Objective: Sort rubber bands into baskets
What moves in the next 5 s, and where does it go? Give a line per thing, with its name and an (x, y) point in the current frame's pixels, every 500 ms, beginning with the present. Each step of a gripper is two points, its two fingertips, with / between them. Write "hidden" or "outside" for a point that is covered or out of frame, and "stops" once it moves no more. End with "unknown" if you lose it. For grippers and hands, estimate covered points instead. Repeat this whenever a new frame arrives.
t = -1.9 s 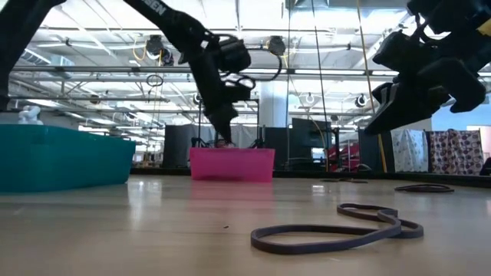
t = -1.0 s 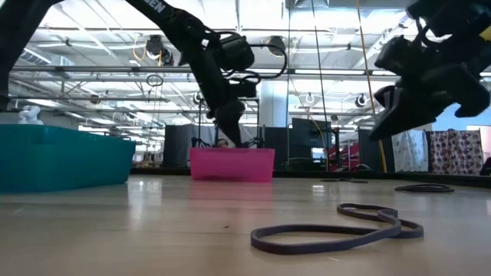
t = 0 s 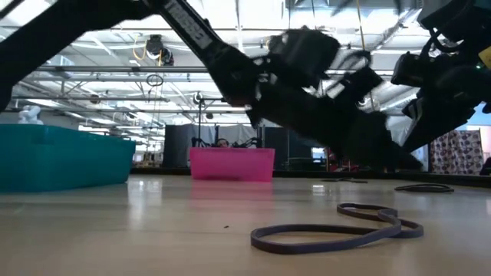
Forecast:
dark rubber band: hidden hidden hidden hidden (443, 173) (336, 128) (248, 122) (232, 146) hidden hidden hidden
robot's left gripper: (409, 159)/(416, 161) outside outside outside outside (317, 96)/(317, 96) (245, 109)/(245, 109) (228, 141)/(229, 142) (233, 137)/(235, 140) (296, 116)/(297, 111) (369, 53)/(364, 33)
robot's right gripper: (404, 152)/(404, 152) (403, 151)/(403, 151) (445, 150)/(445, 150) (480, 135)/(480, 135) (468, 129)/(468, 129) (443, 124)/(443, 124) (420, 122)/(420, 122) (421, 123)/(421, 123) (403, 124)/(403, 124) (403, 124)/(403, 124) (398, 119)/(398, 119)

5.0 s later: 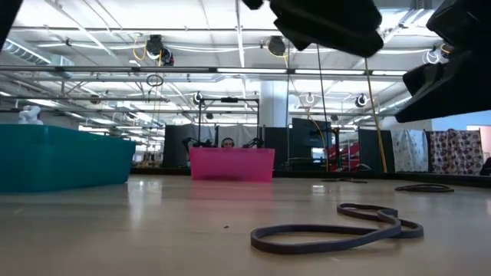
dark rubber band: (339, 229) (339, 230) (339, 230) (345, 192) (322, 151) (253, 119) (231, 135) hidden hidden hidden hidden
robot's left gripper: (369, 53)/(364, 33) (424, 152)/(436, 151) (343, 235)/(346, 249) (344, 233)/(344, 233) (299, 75)/(299, 75) (257, 81)/(257, 81) (231, 106)/(231, 106) (234, 126)/(234, 126) (239, 122)/(241, 125) (320, 115)/(322, 112) (419, 160)/(429, 164)
robot's right gripper: (398, 119)/(398, 119) (397, 105)/(397, 105) (405, 106)/(405, 106) (405, 107)/(405, 107) (408, 117)/(408, 117) (412, 138)/(412, 138) (366, 132)/(366, 132) (357, 127)/(357, 127) (366, 136)/(366, 136) (373, 147)/(373, 147) (378, 140)/(378, 140)

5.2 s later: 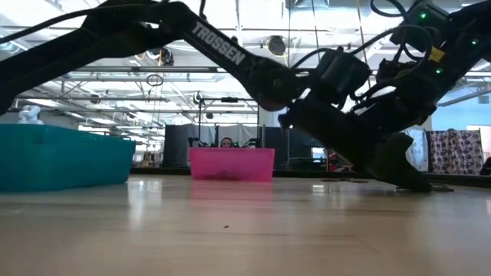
dark rubber band: (424, 188) (417, 188) (329, 142) (257, 128) (229, 147) hidden hidden hidden hidden hidden hidden
dark rubber band: hidden hidden hidden hidden hidden hidden hidden hidden (417, 138) (391, 131) (382, 133)
robot's left gripper: (421, 186)/(432, 190) (413, 190)/(414, 191) (334, 115)/(334, 115) (255, 120)/(255, 120) (231, 142)/(231, 142) (229, 140)/(229, 142) (239, 121)/(240, 121) (295, 96)/(292, 87) (366, 55)/(365, 45) (376, 85)/(381, 79) (375, 91)/(378, 88)
robot's right gripper: (378, 139)/(378, 139) (380, 139)/(380, 139) (405, 131)/(405, 131) outside outside outside outside outside (409, 67)/(409, 67) (380, 63)/(380, 63) (370, 69)/(370, 69)

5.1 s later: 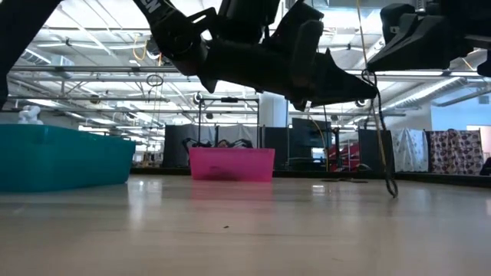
dark rubber band: (380, 133) (372, 133) (364, 132) (356, 131) (338, 142) (282, 115) (229, 148) hidden hidden hidden hidden
robot's left gripper: (375, 93)/(376, 92) (359, 129)/(360, 129) (357, 135)/(364, 133) (371, 139)/(380, 136) (353, 135)/(353, 135) (279, 96)/(279, 96) (236, 133)/(237, 133) (241, 132)/(243, 134) (306, 124)/(312, 124) (339, 169)/(346, 169) (332, 184)/(340, 186)
robot's right gripper: (369, 69)/(369, 69) (369, 70)/(369, 70) (369, 70)/(369, 70) (370, 71)/(370, 71) (376, 93)/(371, 90) (392, 116)/(378, 108) (375, 121)/(373, 112) (378, 128)/(375, 120) (396, 142)/(393, 136) stops

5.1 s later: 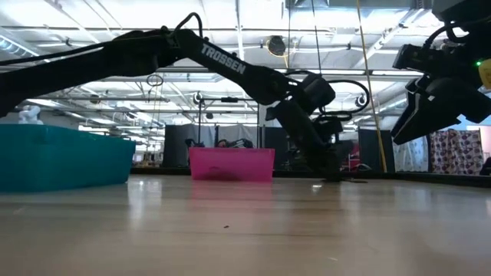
dark rubber band: (344, 181) (328, 152) (266, 101) (235, 125) (222, 159) hidden hidden hidden hidden hidden hidden
robot's left gripper: (331, 186)/(339, 188) (336, 165)/(337, 165) (277, 81)/(277, 81) (238, 106)/(238, 106) (221, 146)/(222, 147) (217, 140)/(217, 142) (203, 75)/(204, 73) (191, 51)/(190, 46) (173, 79)/(171, 74) (158, 99)/(155, 95) (145, 97)/(143, 92)
robot's right gripper: (396, 142)/(393, 136) (396, 142)/(393, 136) (397, 142)/(393, 136) (394, 140)/(390, 134) (393, 139)/(389, 134) (381, 128)/(376, 124) (332, 52)/(328, 57) (352, 16)/(351, 16) (377, 42)/(377, 42) (385, 87)/(385, 87) (396, 91)/(396, 91)

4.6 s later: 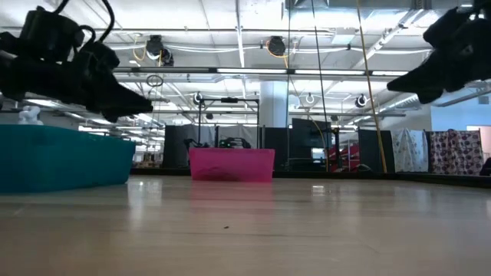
robot's left gripper: (154, 106)/(152, 102) (144, 96)/(141, 92) (143, 80)/(138, 74) (145, 84)/(143, 78) stops
robot's right gripper: (387, 89)/(387, 89) (398, 92)/(398, 92) (416, 82)/(416, 82) (392, 115)/(392, 115) (398, 114)/(398, 114) stops

